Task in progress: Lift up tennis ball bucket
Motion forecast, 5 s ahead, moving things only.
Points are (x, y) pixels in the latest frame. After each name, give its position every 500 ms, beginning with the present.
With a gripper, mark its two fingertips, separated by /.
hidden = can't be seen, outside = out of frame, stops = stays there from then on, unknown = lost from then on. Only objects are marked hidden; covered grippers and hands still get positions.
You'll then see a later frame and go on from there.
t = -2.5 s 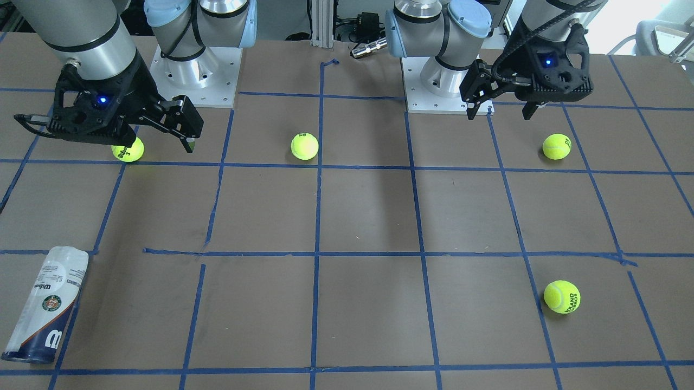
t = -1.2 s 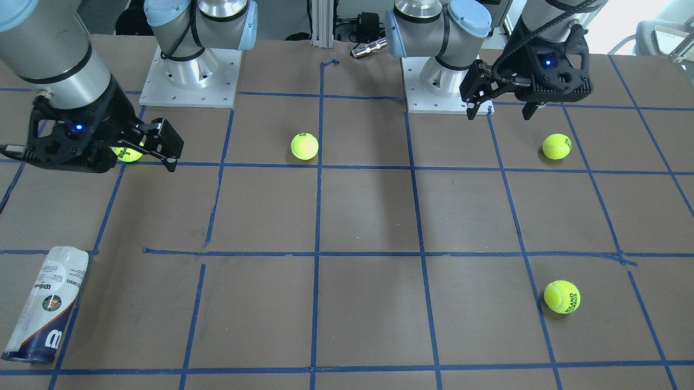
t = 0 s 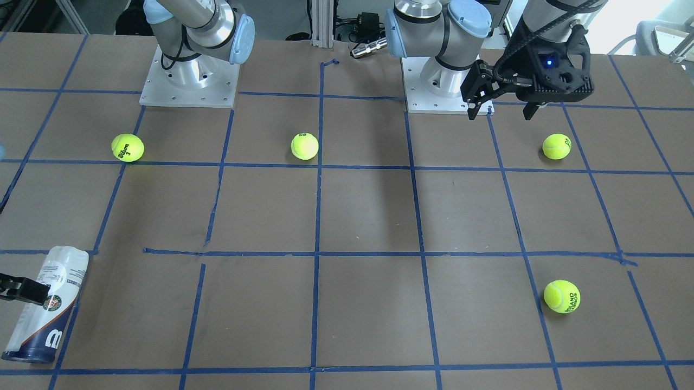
white and blue tennis ball can: (48, 303) (48, 303) (48, 303) (48, 303) (48, 303) (48, 303) (49, 303) (52, 304) (56, 304) (106, 304) (165, 300)
robot's left gripper: (523, 116)/(472, 116) (524, 116)/(473, 117) (524, 116)/(473, 117) (525, 116)/(474, 117) (525, 116)/(474, 117) (525, 116)/(474, 117) (525, 116)/(474, 117) (525, 116)/(474, 117) (525, 116)/(474, 117) (526, 116)/(475, 117) (537, 118)/(486, 120)
robot's right gripper: (41, 299)/outside (51, 318)/(3, 310) (69, 315)/(23, 311) (76, 310)/(32, 308) (76, 309)/(31, 308) (77, 309)/(33, 307) (76, 308)/(38, 308) (74, 310)/(37, 310) (78, 306)/(38, 310) (131, 301)/(88, 313) (197, 292)/(158, 317)

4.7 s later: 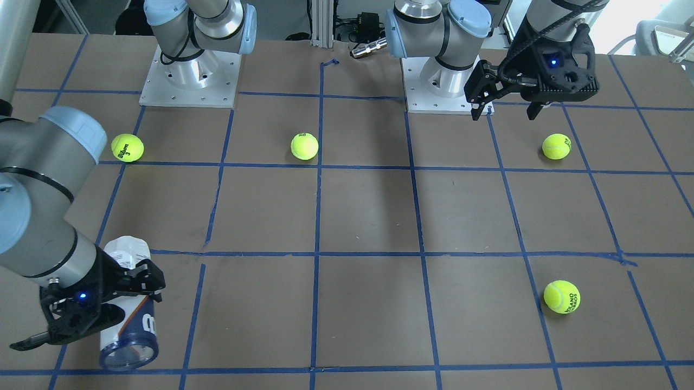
white and blue tennis ball can: (128, 303) (185, 299) (242, 295) (285, 282) (315, 261) (327, 253) (327, 255) (325, 262) (323, 269) (321, 274) (320, 277)
robot's left gripper: (527, 116)/(476, 117) (551, 122)/(500, 125) (587, 130)/(536, 133) (601, 133)/(550, 136) (600, 132)/(549, 135) (599, 132)/(549, 135) (597, 135)/(547, 138) (571, 162)/(525, 161) (547, 191)/(504, 187) (493, 228)/(452, 216) (432, 255)/(396, 239)
robot's right gripper: (158, 297)/(115, 315) (222, 288)/(186, 317) (288, 275)/(265, 311) (334, 271)/(326, 306) (340, 261)/(333, 299) (305, 238)/(290, 279) (255, 238)/(221, 280) (222, 209)/(168, 239) (166, 184)/(106, 195) (136, 167)/(82, 159) (140, 148)/(88, 132)

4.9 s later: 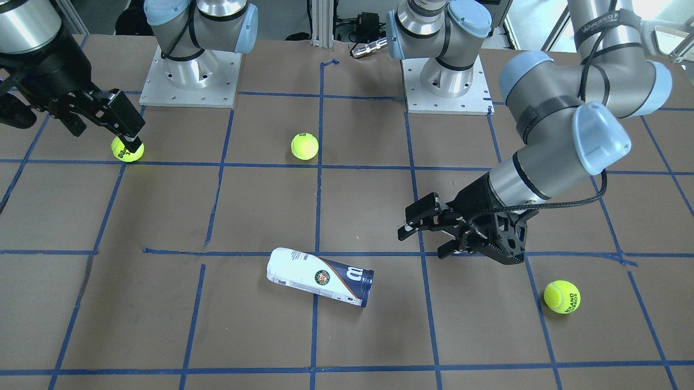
white and blue tennis ball can: (320, 277) (320, 277) (320, 277) (318, 277) (309, 274) (331, 287) (358, 302) (382, 314) (387, 309) (392, 303) (395, 299)
robot's left gripper: (437, 253)/(400, 236) (395, 271)/(363, 254) (378, 282)/(350, 266) (368, 289)/(341, 273) (351, 286)/(331, 275) (348, 293)/(344, 292) (362, 309)/(362, 309) (383, 308)/(383, 308) (382, 305)/(382, 305) (380, 299)/(379, 299) (394, 292)/(353, 292)
robot's right gripper: (135, 149)/(84, 134) (181, 142)/(131, 126) (200, 142)/(150, 128) (202, 143)/(152, 129) (197, 148)/(146, 134) stops

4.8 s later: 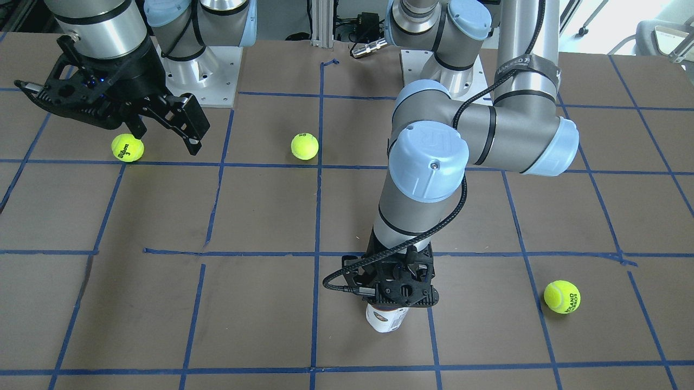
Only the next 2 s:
robot's left gripper: (385, 297)/(367, 296) (401, 279)/(349, 279) (429, 251)/(373, 250) (486, 204)/(431, 202) (519, 172)/(465, 171)
robot's right gripper: (195, 151)/(144, 136) (194, 151)/(144, 136) (194, 151)/(144, 136) (192, 149)/(140, 137) (191, 135)/(133, 131)

